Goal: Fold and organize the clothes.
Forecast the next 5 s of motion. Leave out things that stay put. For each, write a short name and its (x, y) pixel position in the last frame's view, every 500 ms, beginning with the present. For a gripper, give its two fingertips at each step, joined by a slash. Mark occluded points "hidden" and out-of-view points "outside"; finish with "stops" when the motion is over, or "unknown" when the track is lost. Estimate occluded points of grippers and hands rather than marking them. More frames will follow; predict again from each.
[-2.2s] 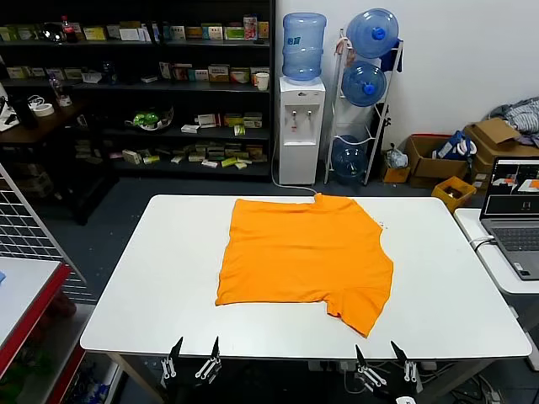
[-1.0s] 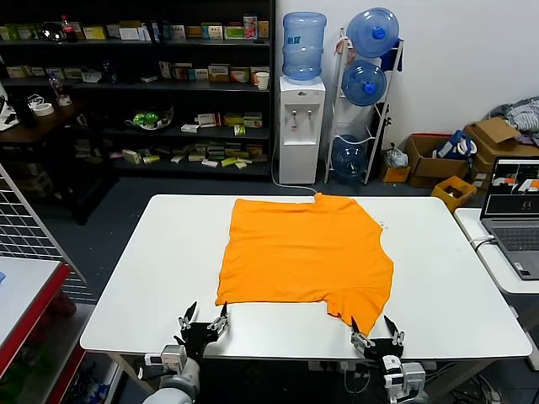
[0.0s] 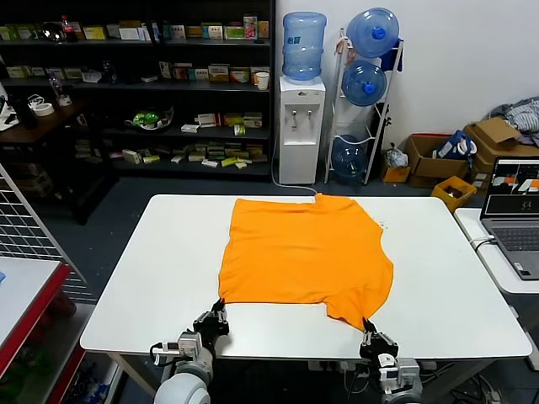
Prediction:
orange T-shirt: (307, 257) (308, 271) (309, 284) (308, 271) (306, 261) (307, 260) (307, 260) (306, 260) (306, 261) (305, 263) (304, 268)
robot's left gripper: (220, 298)/(223, 298) (214, 301)/(216, 300) (214, 323)/(216, 323) (210, 293)/(212, 293) (217, 270)/(219, 270) (208, 266)/(225, 265) (200, 282)/(231, 281) (203, 291)/(233, 291) (212, 292)/(228, 292) (221, 292)/(223, 292) (210, 285)/(212, 285)
robot's right gripper: (366, 320)/(364, 320) (376, 329)/(373, 329) (384, 343)/(381, 343) (381, 302)/(379, 302) (374, 268)/(372, 268) (381, 263)/(362, 262) (403, 286)/(372, 285) (402, 297)/(374, 295) (391, 300)/(382, 299) (395, 297)/(392, 297) (404, 305)/(402, 305)

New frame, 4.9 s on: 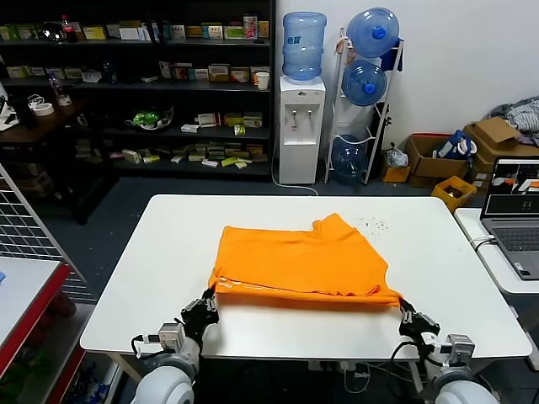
orange T-shirt: (304, 263) (304, 287) (304, 297) (303, 298) (302, 298) (302, 298) (302, 298) (302, 297) (302, 300) (302, 304) (302, 308)
robot's left gripper: (213, 285)/(215, 284) (209, 309)/(212, 309) (193, 316)/(213, 317) (189, 271)/(219, 270) (204, 251)/(230, 249) (208, 249)/(234, 249) (215, 251)/(228, 251) (221, 252)/(222, 252) (220, 245)/(222, 246) (217, 250)/(219, 250) (217, 264)/(219, 264)
robot's right gripper: (403, 301)/(401, 300) (408, 333)/(404, 333) (426, 326)/(402, 325) (390, 254)/(359, 252) (362, 235)/(336, 234) (356, 239)/(332, 239) (346, 242)/(336, 242) (342, 239)/(340, 239) (351, 240)/(349, 240) (358, 250)/(356, 250) (367, 267)/(364, 267)

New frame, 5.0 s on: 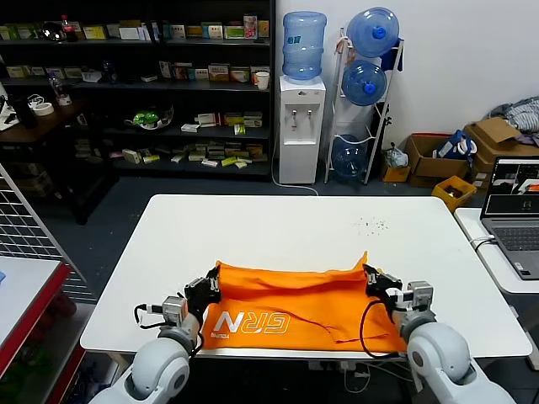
orange T-shirt: (302, 308) (302, 314) (302, 315) (301, 315) (300, 315) (298, 316) (248, 309) (209, 304) (216, 304) (234, 304) (236, 304)
robot's left gripper: (217, 264)/(219, 264) (209, 281)/(225, 283) (201, 294)/(232, 296) (206, 298)/(229, 298) (216, 301)/(222, 301) (214, 301)/(216, 301) (172, 278)/(175, 278) (120, 268)/(123, 268) (163, 276)/(165, 276) (227, 276)/(229, 276) (253, 273)/(256, 272)
robot's right gripper: (367, 267)/(364, 267) (384, 284)/(366, 285) (396, 293)/(363, 293) (397, 294)/(364, 294) (398, 295)/(365, 295) (397, 291)/(364, 291) (388, 286)/(356, 285) (387, 286)/(355, 285) (391, 293)/(358, 292) (393, 301)/(360, 298) (393, 301)/(360, 298)

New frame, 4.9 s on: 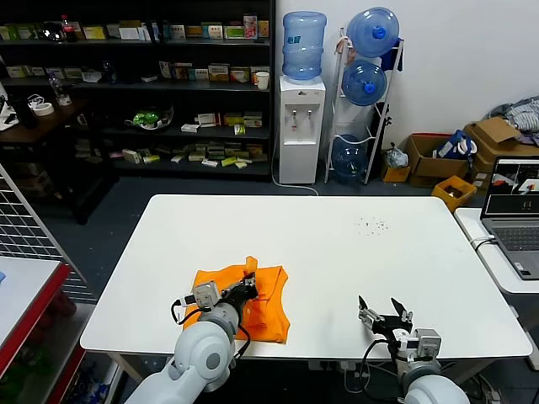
orange T-shirt: (236, 304) (237, 304) (237, 305) (237, 305) (237, 305) (233, 304) (218, 301) (202, 299) (195, 294) (203, 286) (211, 277)
robot's left gripper: (250, 274)/(253, 274) (256, 274)/(267, 271) (203, 279)/(231, 271) (179, 288)/(209, 287) (181, 292)/(209, 292) (192, 295)/(203, 294) (199, 293)/(201, 293) (186, 275)/(188, 275) (149, 254)/(152, 255) (128, 249)/(131, 249) (227, 259)/(229, 259)
robot's right gripper: (393, 301)/(360, 298) (392, 301)/(359, 299) (386, 297)/(354, 295) (387, 298)/(355, 296) (388, 300)/(355, 298) (388, 300)/(356, 298) (388, 300)/(356, 298) (389, 294)/(357, 292) (387, 291)/(355, 289) (391, 292)/(358, 290) (413, 306)/(377, 301)

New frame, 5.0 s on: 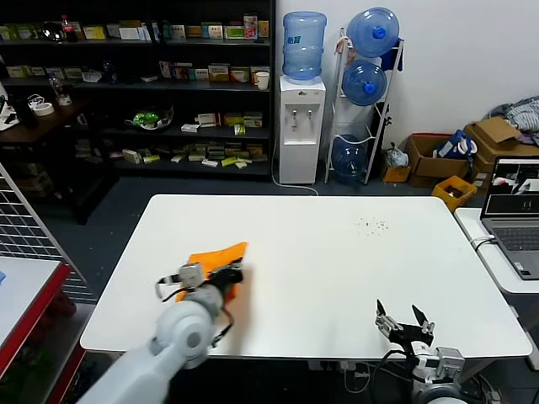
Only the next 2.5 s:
orange T-shirt: (211, 277) (271, 286) (294, 288) stops
robot's left gripper: (236, 259)/(238, 258) (315, 258)/(317, 257) (337, 262)/(345, 261) (267, 264)/(293, 262) (210, 294)/(245, 298) (199, 306)/(236, 312)
robot's right gripper: (414, 307)/(379, 301) (428, 309)/(391, 301) (434, 301)/(397, 296) (415, 287)/(380, 290) (418, 295)/(383, 299) (424, 303)/(387, 307)

